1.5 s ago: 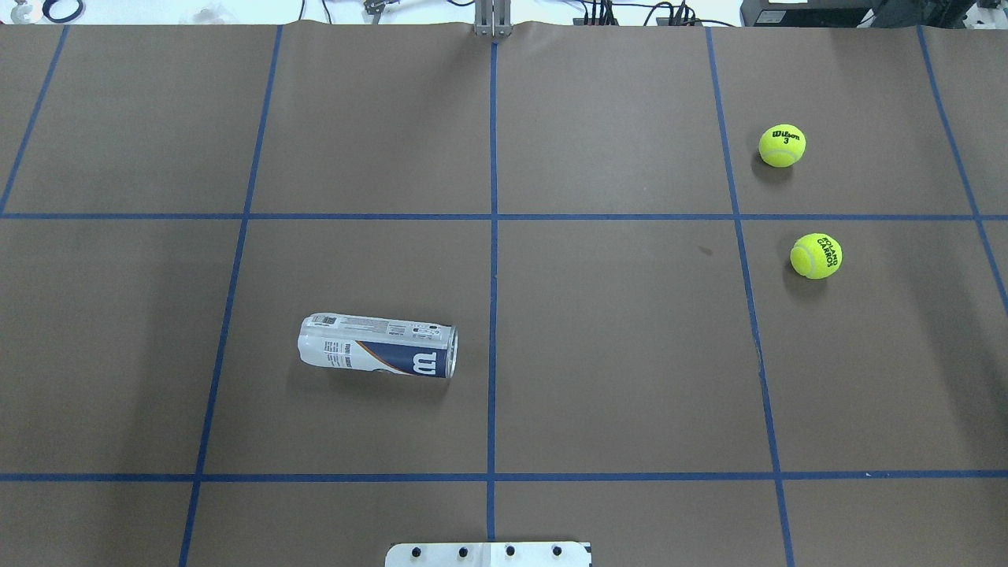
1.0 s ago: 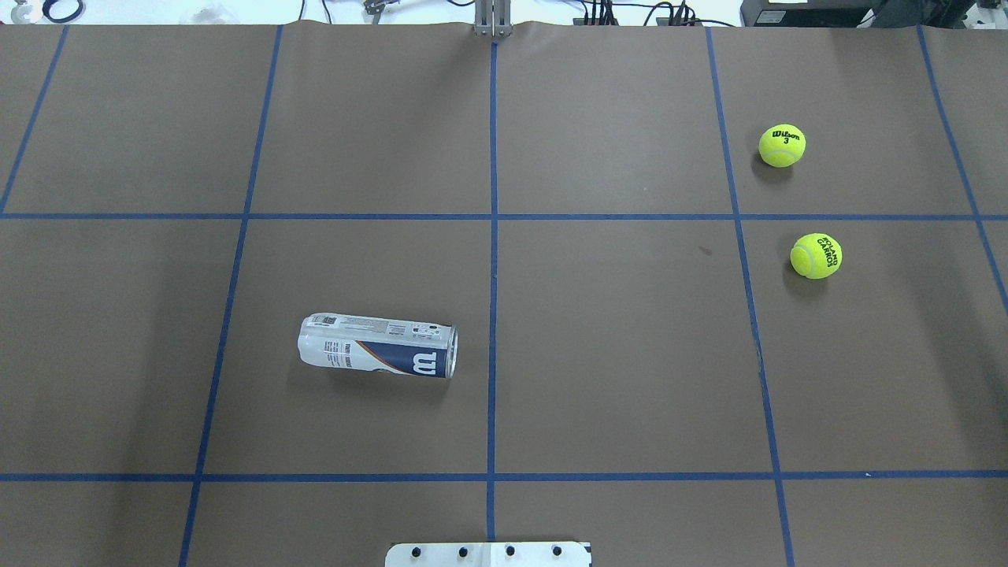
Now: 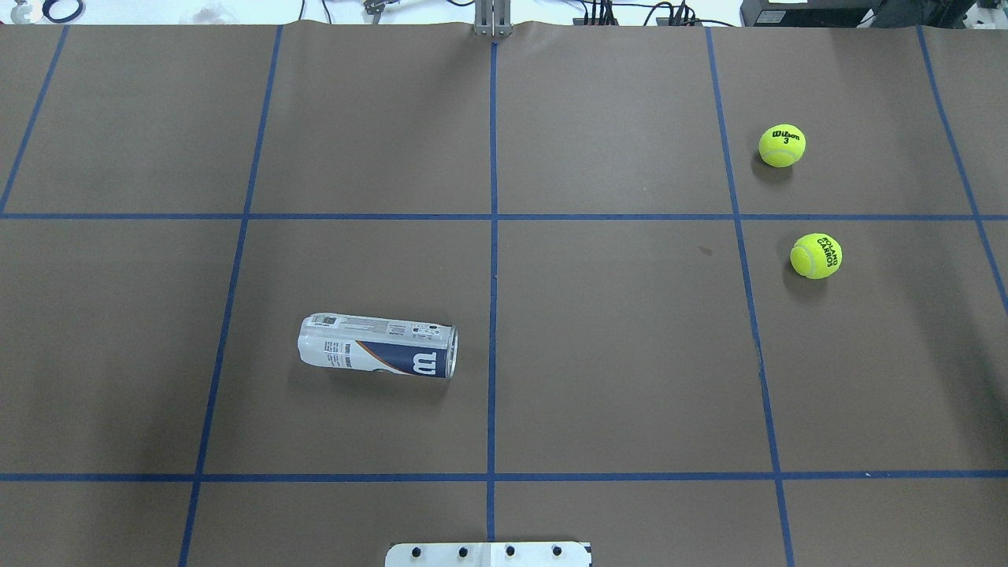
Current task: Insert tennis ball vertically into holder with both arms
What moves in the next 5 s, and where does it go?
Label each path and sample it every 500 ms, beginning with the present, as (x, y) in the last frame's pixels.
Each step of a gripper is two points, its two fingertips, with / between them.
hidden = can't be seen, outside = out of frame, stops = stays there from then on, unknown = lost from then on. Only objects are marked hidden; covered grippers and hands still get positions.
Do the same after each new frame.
robot's left gripper: outside outside outside outside outside/(123, 23) (263, 57)/(284, 110) (350, 167)/(356, 224) (374, 191)/(371, 251) (396, 229)/(392, 290) (416, 310)/(409, 376) (442, 327)/(433, 391)

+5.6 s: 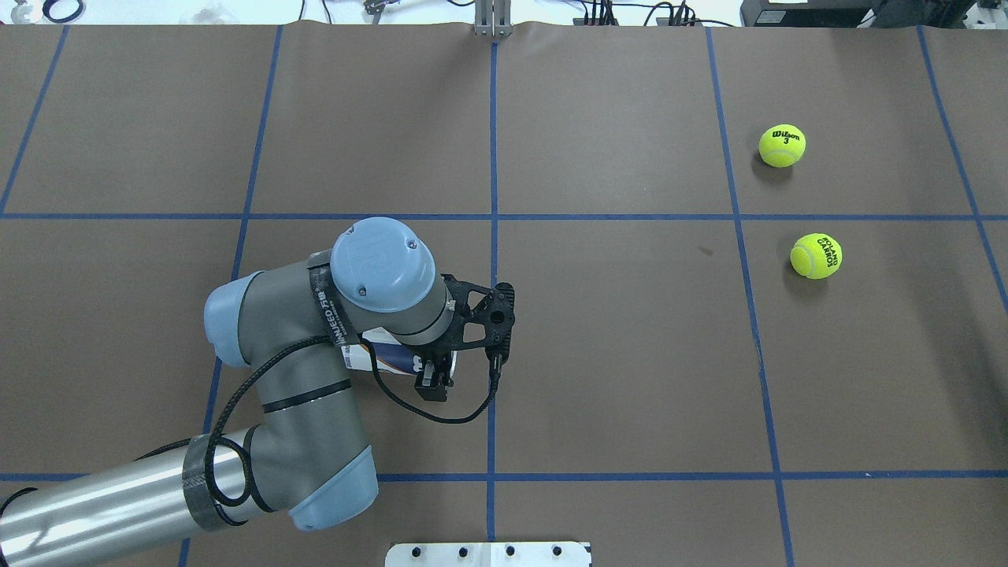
white and blue tennis ball can: (378, 346) (378, 345) (378, 342) (378, 338) (378, 334) (379, 330) (384, 314) (405, 289) (444, 262) (489, 238) (509, 220)
robot's left gripper: (453, 320)/(445, 381) (451, 316)/(443, 376) (458, 314)/(451, 371) (455, 313)/(448, 369) (452, 311)/(445, 367) (449, 312)/(444, 365) (452, 303)/(447, 349) (467, 263)/(462, 315) (516, 223)/(517, 280) (549, 188)/(556, 248) (539, 158)/(556, 214)

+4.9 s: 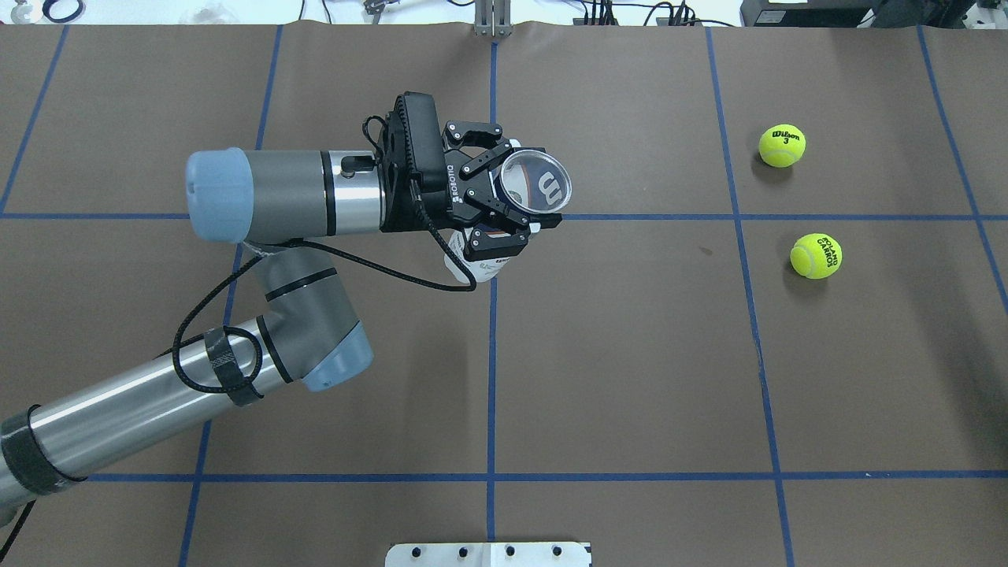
white and blue tennis ball can: (507, 217) (513, 232) (517, 262) (519, 264) (520, 267) (521, 270) (521, 271) (521, 271) (521, 273) (520, 279) (518, 287)
yellow Roland Garros tennis ball: (816, 255) (816, 255) (816, 255) (816, 255) (816, 255) (816, 255) (816, 255) (815, 254) (805, 244) (780, 209) (748, 171)
robot's left gripper: (543, 160)/(558, 217) (532, 175)/(553, 227) (534, 205)/(554, 255) (535, 208)/(556, 258) (537, 211)/(557, 261) (537, 213)/(558, 263) (538, 213)/(558, 264) (538, 215)/(559, 265) (538, 215)/(559, 265) (538, 225)/(557, 275) (531, 237)/(550, 287)
robot's right gripper: outside outside (967, 157)/outside (852, 162)/(913, 171) (799, 209)/(859, 212) (792, 238)/(851, 239) (790, 249)/(846, 248) (792, 255)/(839, 254) (781, 247)/(820, 246) (748, 198)/(790, 203) (702, 151)/(751, 163)

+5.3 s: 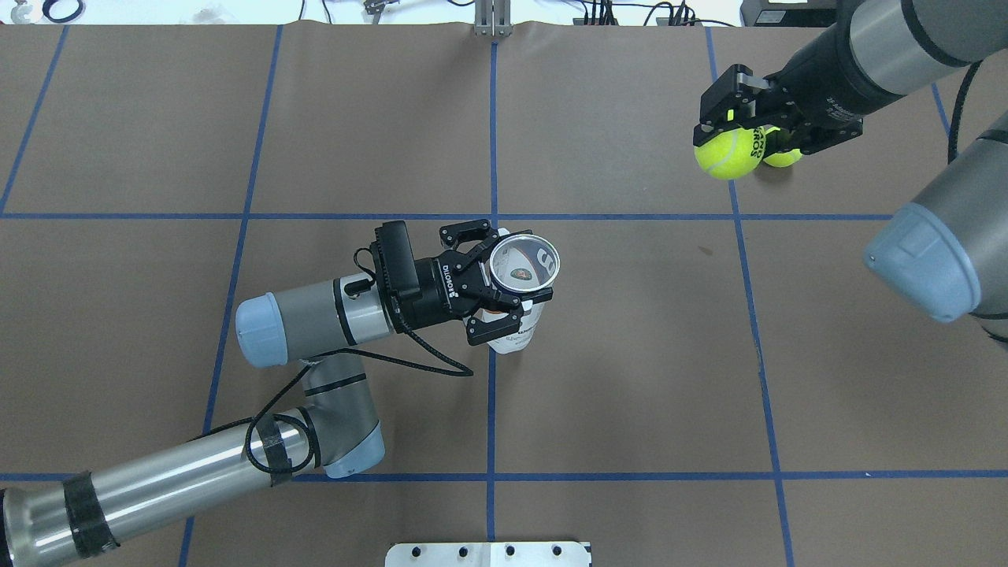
yellow Roland Garros tennis ball: (729, 148) (703, 130) (686, 124) (670, 126) (655, 131) (644, 138) (637, 146) (594, 160) (544, 180) (513, 226) (513, 249)
robot's right gripper: (697, 140)/(747, 154) (669, 119)/(721, 139) (651, 113)/(704, 135) (638, 116)/(692, 139) (620, 119)/(674, 142) (610, 127)/(665, 151) (603, 135)/(658, 158) (572, 143)/(627, 167) (510, 168)/(565, 191) (486, 214)/(540, 231) (487, 231)/(540, 246)

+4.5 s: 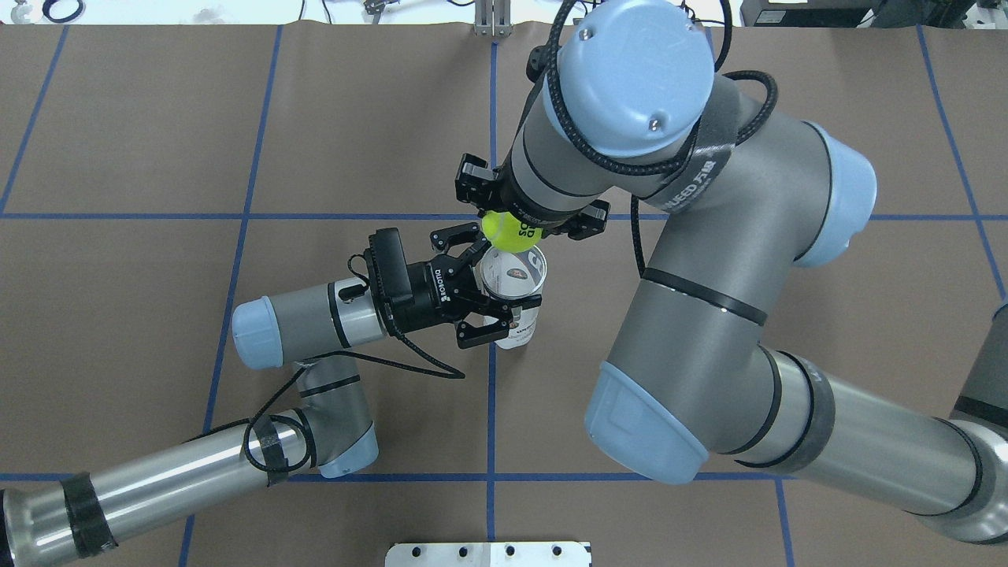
yellow Roland Garros tennis ball: (513, 224) (513, 247) (513, 271) (513, 307) stops
yellow Wilson tennis ball: hidden hidden (781, 145) (781, 145) hidden hidden (781, 145) (781, 145) (781, 145) (781, 145) (753, 136)
robot's right gripper: (486, 210)/(540, 228) (487, 230)/(540, 245) (482, 232)/(549, 251) (476, 231)/(551, 251) (527, 178)/(603, 191) (672, 78)/(746, 78) (750, 34)/(810, 28) (764, 82)/(816, 74) (755, 136)/(805, 125) (755, 155)/(805, 143) (750, 145)/(786, 137)

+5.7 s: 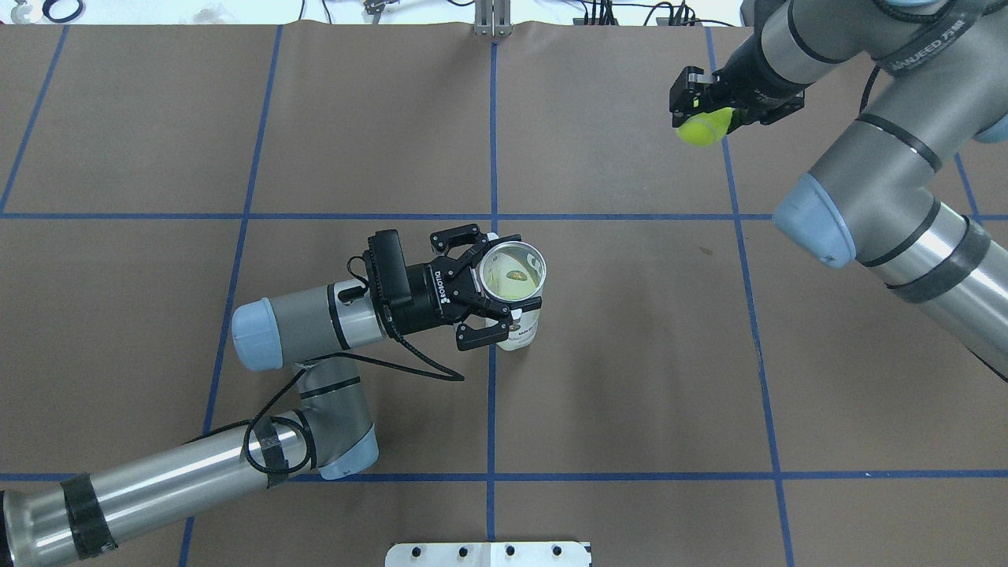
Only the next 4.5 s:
yellow Wilson tennis ball: (702, 120) (604, 143) (529, 213) (515, 244) (511, 264) (513, 273) (514, 281) (515, 293) stops
robot's left gripper: (522, 243)/(541, 298) (522, 243)/(541, 299) (522, 243)/(541, 298) (522, 243)/(541, 298) (522, 242)/(541, 298) (523, 243)/(541, 298) (522, 241)/(542, 299) (523, 241)/(542, 300) (526, 237)/(546, 299) (535, 219)/(557, 290)
robot's right gripper: (675, 120)/(720, 126) (568, 137)/(618, 155) (501, 203)/(554, 224) (487, 241)/(540, 260) (471, 243)/(541, 267) (470, 241)/(547, 266) (494, 214)/(571, 238) (568, 161)/(646, 179) (693, 102)/(770, 108) (761, 77)/(837, 77)

